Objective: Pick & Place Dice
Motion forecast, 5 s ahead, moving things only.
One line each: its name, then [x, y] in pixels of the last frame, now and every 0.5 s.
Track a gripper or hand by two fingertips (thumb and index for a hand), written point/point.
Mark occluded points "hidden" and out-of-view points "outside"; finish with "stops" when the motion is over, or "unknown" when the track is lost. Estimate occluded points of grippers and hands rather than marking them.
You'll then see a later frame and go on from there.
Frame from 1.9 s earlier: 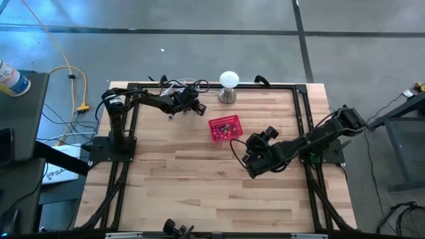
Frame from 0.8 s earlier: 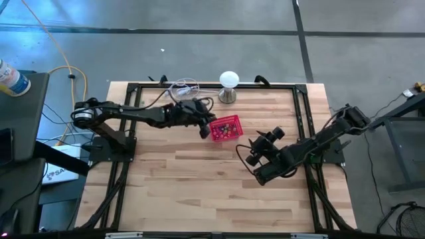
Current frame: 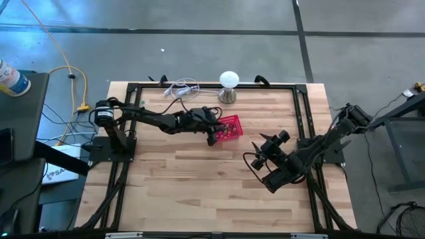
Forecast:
robot's left gripper: [223, 124]/[224, 127] [222, 124]/[224, 129] [201, 124]/[203, 129] [177, 128]/[179, 133] [166, 117]/[170, 119] [169, 115]/[173, 118] [169, 118]/[171, 120] [176, 114]/[178, 115] [215, 125]/[215, 126] [224, 130]/[225, 132] [224, 127]/[225, 131]
robot's right gripper: [253, 141]/[260, 134] [252, 141]/[259, 134] [253, 140]/[260, 132] [253, 132]/[260, 125] stops

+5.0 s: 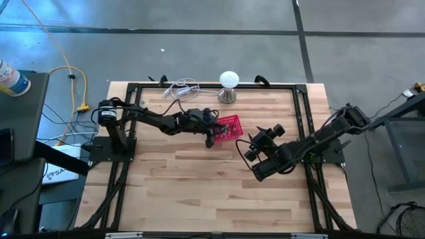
robot's left gripper: [224, 127]/[225, 131] [221, 127]/[223, 134] [194, 111]/[200, 115] [182, 110]/[188, 113] [181, 110]/[188, 112] [182, 113]/[188, 115] [183, 114]/[187, 116] [184, 115]/[185, 115] [191, 117]/[192, 118] [218, 121]/[219, 124] [222, 125]/[223, 130]

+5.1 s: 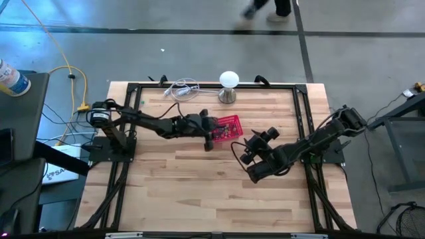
robot's left gripper: [222, 127]/[223, 132] [223, 128]/[223, 133] [222, 127]/[223, 132] [221, 128]/[221, 133] [208, 123]/[209, 128] [152, 104]/[157, 105] [149, 98]/[154, 99] [156, 96]/[159, 99] [146, 101]/[148, 105] [143, 98]/[145, 102] [141, 101]/[142, 105]
robot's right gripper: [245, 136]/[252, 130] [228, 130]/[235, 123] [217, 133]/[222, 126] [218, 136]/[223, 128] [237, 133]/[242, 126] [239, 133]/[246, 126] [239, 140]/[244, 132] stops

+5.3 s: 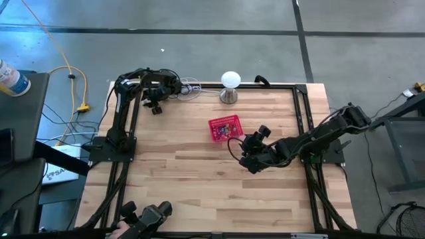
teal die: [142, 102] [143, 102] [144, 103] [145, 105] hidden hidden hidden hidden [222, 129] stops
hand on the left: [129, 230]/[124, 222] [131, 228]/[126, 221] [134, 231]/[128, 225] [135, 237]/[129, 231] outside outside outside outside outside outside outside
robot's left gripper: [140, 101]/[142, 105] [142, 103]/[143, 105] [144, 103]/[144, 105] [148, 112]/[149, 114] [156, 114]/[157, 116] [206, 130]/[206, 132] [220, 128]/[220, 130] [222, 126]/[222, 132] [214, 120]/[215, 126] [199, 129]/[198, 133] [181, 150]/[181, 154]
robot's right gripper: [240, 143]/[245, 135] [240, 145]/[244, 137] [240, 145]/[244, 137] [239, 147]/[244, 139] [239, 149]/[243, 141] [239, 149]/[243, 141] [238, 151]/[242, 143] [237, 151]/[241, 143] [235, 150]/[239, 142] [229, 153]/[232, 146] [230, 151]/[231, 147]

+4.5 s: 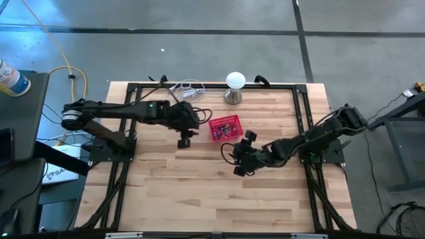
robot's left gripper: [199, 129]/[198, 133] [181, 150]/[181, 154] [179, 162]/[179, 167] [180, 160]/[180, 164] [185, 136]/[186, 141] [192, 110]/[192, 114] [202, 102]/[203, 105] [203, 106]/[203, 109] [203, 106]/[203, 109] [203, 106]/[203, 109] [189, 110]/[190, 112]
robot's right gripper: [229, 153]/[232, 146] [230, 151]/[231, 147] [230, 140]/[230, 140] [235, 140]/[235, 140] [253, 131]/[253, 131] [251, 119]/[251, 119] [245, 111]/[245, 111] [247, 111]/[247, 111] [247, 113]/[247, 113] [247, 113]/[247, 113] [253, 116]/[253, 116]

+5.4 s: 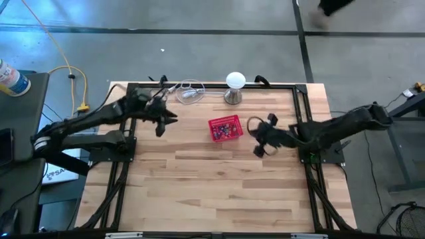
robot's left gripper: [177, 116]/[178, 120] [169, 127]/[169, 131] [167, 133]/[167, 137] [167, 134]/[167, 138] [167, 130]/[168, 134] [168, 130]/[168, 133] [168, 130]/[168, 134] [167, 124]/[167, 128] stops
robot's right gripper: [249, 131]/[249, 131] [262, 141]/[262, 141] [263, 142]/[263, 142] [264, 139]/[264, 139] [265, 137]/[265, 137] [265, 131]/[265, 131] stops

